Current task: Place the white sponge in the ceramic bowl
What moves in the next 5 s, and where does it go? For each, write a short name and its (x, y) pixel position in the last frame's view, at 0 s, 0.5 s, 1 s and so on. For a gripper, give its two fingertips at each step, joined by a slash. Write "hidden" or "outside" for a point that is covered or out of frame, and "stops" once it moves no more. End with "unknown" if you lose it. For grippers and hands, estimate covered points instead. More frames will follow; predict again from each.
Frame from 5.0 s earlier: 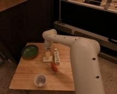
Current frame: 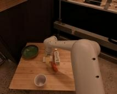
white sponge: (48, 59) (48, 59) (47, 58) (47, 58) (47, 58) (47, 57) (47, 57) (47, 57) (47, 56) stops
robot's right gripper: (46, 63)/(46, 54) (46, 63)/(47, 54) (47, 64)/(47, 54) (47, 64)/(48, 55) (47, 64)/(48, 56) (48, 61)/(48, 59) (48, 61)/(48, 59) (49, 59)/(49, 57) (48, 58)/(48, 56) (48, 57)/(48, 55) (48, 57)/(48, 55)

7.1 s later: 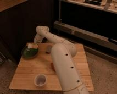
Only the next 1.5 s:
white sponge: (33, 46) (32, 46) (32, 47) (31, 52)
robot's right gripper: (33, 48)/(33, 46) (33, 50)/(33, 44) (33, 51)/(34, 42) (33, 51)/(34, 42)

